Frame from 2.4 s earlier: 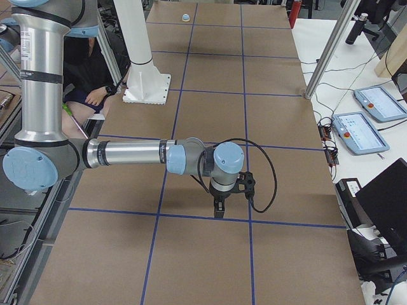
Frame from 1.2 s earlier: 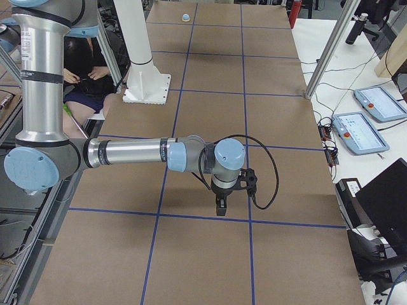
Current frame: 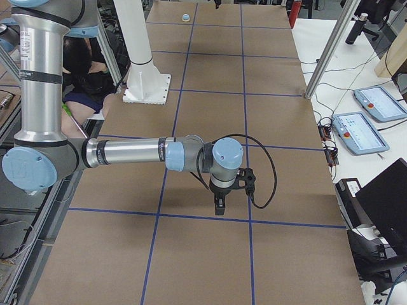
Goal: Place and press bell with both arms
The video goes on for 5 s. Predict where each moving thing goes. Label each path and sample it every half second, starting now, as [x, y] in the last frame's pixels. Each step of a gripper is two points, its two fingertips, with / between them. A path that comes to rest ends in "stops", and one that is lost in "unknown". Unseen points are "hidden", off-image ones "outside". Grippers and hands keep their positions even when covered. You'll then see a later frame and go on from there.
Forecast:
robot's left gripper: outside/[217, 6] [197, 15]/[206, 22] [186, 18]/[197, 23] [180, 16]/[191, 19] [179, 17]/[189, 18] [179, 15]/[189, 16] [180, 15]/[190, 16] [180, 15]/[190, 17] stops

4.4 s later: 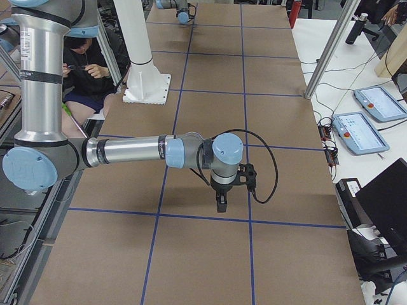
small blue and white bell: hidden hidden hidden hidden hidden hidden [237, 20] [246, 32] [249, 44] [249, 61] [250, 78]
robot's left gripper: [180, 17]/[190, 18] [180, 18]/[190, 19] [181, 18]/[188, 19] [180, 13]/[187, 15] [181, 5]/[188, 8] [200, 11]/[207, 15] [225, 13]/[231, 19] [242, 27]/[246, 33] [250, 41]/[251, 48] [251, 59]/[250, 65] [252, 75]/[251, 81]

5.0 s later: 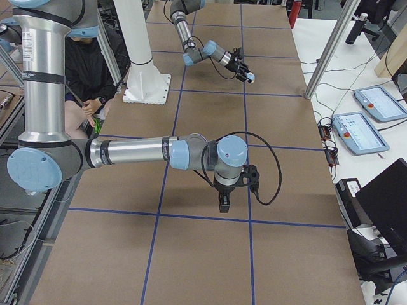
small blue and white bell: [250, 78] [248, 83] [246, 87] [244, 90] [242, 92] [240, 93] [240, 93] [240, 93] hidden hidden [240, 93]
robot's left gripper: [252, 74]/[251, 80] [251, 82]/[249, 89] [249, 85]/[248, 92] [247, 87]/[246, 94] [245, 89]/[244, 95] [245, 88]/[243, 96] [252, 81]/[249, 90] [270, 65]/[267, 73] [271, 48]/[267, 56] [259, 30]/[255, 37] [245, 20]/[241, 26]
robot's right gripper: [221, 185]/[223, 208] [221, 185]/[223, 207] [222, 186]/[223, 208] [222, 186]/[223, 208] [222, 186]/[223, 208] [222, 186]/[224, 208] [229, 179]/[232, 200] [240, 163]/[245, 182] [259, 122]/[262, 137] [256, 97]/[256, 106] [247, 90]/[247, 90]

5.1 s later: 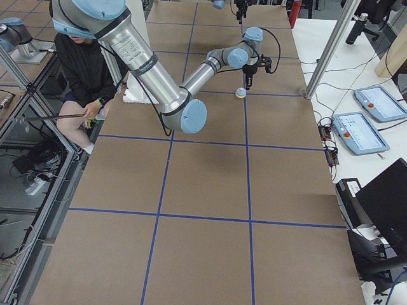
robot's left gripper: [243, 18]/[239, 24] [242, 5]/[237, 12] [241, 0]/[236, 7] [241, 0]/[236, 6] [241, 0]/[236, 6] [241, 0]/[236, 6] [240, 0]/[236, 6] [240, 0]/[236, 7] outside/[236, 6] outside/[236, 4] outside/[235, 1]
robot's right gripper: [247, 90]/[247, 90] [245, 89]/[245, 89] [245, 85]/[245, 85] [243, 86]/[243, 86] [243, 88]/[243, 88] [242, 89]/[242, 89] [241, 90]/[241, 90] [241, 89]/[241, 89] [245, 82]/[245, 82] [249, 90]/[250, 99] [252, 125]/[258, 139]

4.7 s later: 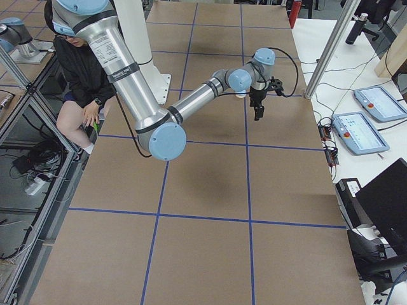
robot's left gripper: outside/[236, 3] outside/[234, 0] outside outside outside stops
robot's right gripper: [251, 102]/[255, 114] [250, 142]/[256, 158] [232, 182]/[239, 202] [218, 197]/[223, 219] [214, 203]/[218, 226] [213, 205]/[215, 229] [217, 201]/[219, 225] [219, 196]/[219, 219] stops

